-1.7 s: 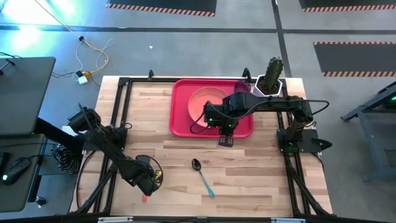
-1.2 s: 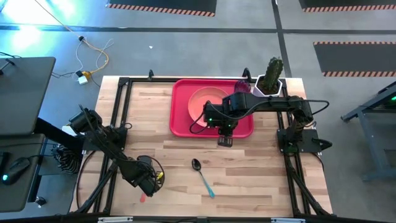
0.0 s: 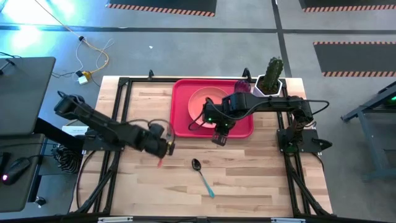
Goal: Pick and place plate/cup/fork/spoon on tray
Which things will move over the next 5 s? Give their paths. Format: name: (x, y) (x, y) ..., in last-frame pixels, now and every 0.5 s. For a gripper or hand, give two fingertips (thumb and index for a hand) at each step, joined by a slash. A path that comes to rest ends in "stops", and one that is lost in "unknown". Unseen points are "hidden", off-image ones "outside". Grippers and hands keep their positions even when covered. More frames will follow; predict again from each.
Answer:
fork with orange handle: (165, 149) (170, 130) (174, 112) (176, 111) stops
robot's left gripper: (166, 143)/(166, 143) (171, 124)/(171, 124) (176, 109)/(176, 109) (176, 103)/(176, 103) (181, 105)/(181, 105) (178, 108)/(178, 108) (177, 106)/(177, 106) (177, 105)/(177, 105) (176, 105)/(177, 105) (176, 105)/(177, 105) (178, 101)/(179, 101)
robot's right gripper: (219, 132)/(220, 129) (218, 126)/(219, 123) (222, 110)/(223, 107) (227, 95)/(229, 93) (228, 88)/(230, 86) (228, 88)/(230, 86) (227, 87)/(229, 85) (227, 87)/(229, 85) (227, 88)/(228, 86) stops

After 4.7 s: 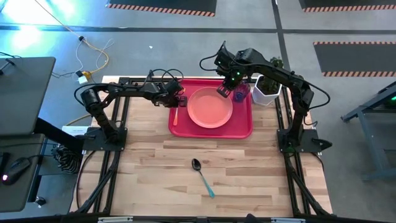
spoon with teal handle: (203, 178) (203, 178) (203, 178) (203, 178) (203, 178) (203, 178) (203, 177) (204, 177) (205, 176) (199, 172) (186, 167)
robot's left gripper: (176, 105)/(177, 105) (178, 97)/(179, 97) (165, 96)/(166, 97) (159, 101)/(159, 102) (157, 102)/(158, 104) (157, 102)/(158, 104) (157, 103)/(157, 104) (157, 103)/(157, 104) (157, 103)/(157, 104) (157, 103)/(157, 104) (151, 103)/(152, 104)
robot's right gripper: (227, 88)/(228, 86) (224, 95)/(226, 93) (220, 118)/(222, 116) (213, 142)/(216, 140) (208, 160)/(213, 157) (203, 169)/(207, 166) (200, 176)/(204, 172) (201, 180)/(205, 176) (203, 177)/(203, 177) (197, 173)/(197, 173) (183, 166)/(184, 166)

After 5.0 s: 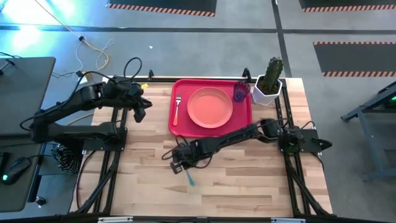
spoon with teal handle: (186, 167) (172, 138) (174, 113) (178, 100) (179, 101) (178, 106) (179, 108) (181, 109) stops
robot's right gripper: (183, 166)/(184, 166) (170, 135)/(170, 135) (173, 113)/(173, 113) (178, 92)/(178, 92) (181, 98)/(181, 98) (179, 104)/(179, 104) (180, 110)/(180, 110) stops

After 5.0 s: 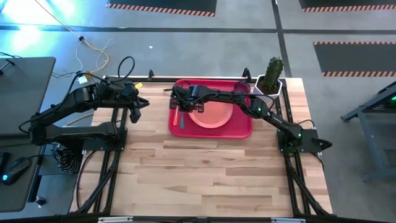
robot's left gripper: (148, 102)/(149, 103) (148, 102)/(149, 103) (148, 102)/(149, 103) (148, 102)/(149, 103) (148, 102)/(148, 104) (147, 103)/(148, 105) (153, 105)/(153, 106) (166, 105)/(167, 106) (174, 109)/(175, 110) (177, 112)/(178, 113) (181, 113)/(182, 113)
robot's right gripper: (182, 110)/(182, 110) (183, 110)/(183, 110) (182, 110)/(183, 111) (180, 108)/(182, 109) (176, 106)/(178, 107) (174, 105)/(176, 105) (182, 91)/(184, 91) (194, 74)/(197, 73) (208, 64)/(210, 63) (212, 63)/(214, 62) (212, 64)/(214, 62)

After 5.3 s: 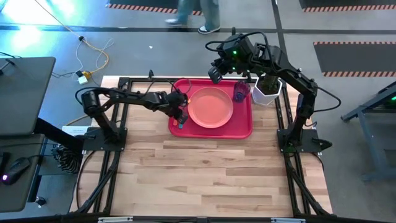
hand on the left: outside outside (85, 53)/(82, 56) (87, 73)/(80, 78) (88, 79)/(82, 84) (89, 79)/(84, 84) (90, 79)/(86, 83) (90, 79)/(87, 84) (88, 82)/(85, 87) outside outside
robot's left gripper: (180, 114)/(181, 115) (180, 115)/(181, 115) (180, 115)/(181, 115) (180, 115)/(181, 116) (180, 115)/(181, 115) (180, 116)/(182, 116) (179, 115)/(180, 115) (181, 117)/(182, 117) (186, 116)/(187, 116) (189, 121)/(190, 122) (188, 123)/(189, 124)

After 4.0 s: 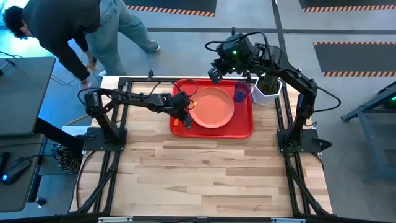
robot's left gripper: (186, 116)/(187, 116) (189, 121)/(190, 122) (188, 123)/(189, 124) (187, 123)/(187, 124) (185, 121)/(186, 122) (184, 120)/(185, 121) (177, 102)/(178, 103) (162, 103)/(163, 104) (155, 111)/(156, 112) (157, 119)/(157, 120) (158, 121)/(158, 122)
robot's right gripper: (212, 64)/(214, 62) (212, 64)/(214, 62) (213, 65)/(215, 62) (213, 64)/(215, 62) (213, 64)/(215, 62) (213, 64)/(215, 62) (213, 67)/(216, 65) (208, 76)/(210, 74) (197, 82)/(198, 80) (196, 85)/(198, 83) (226, 73)/(228, 70)

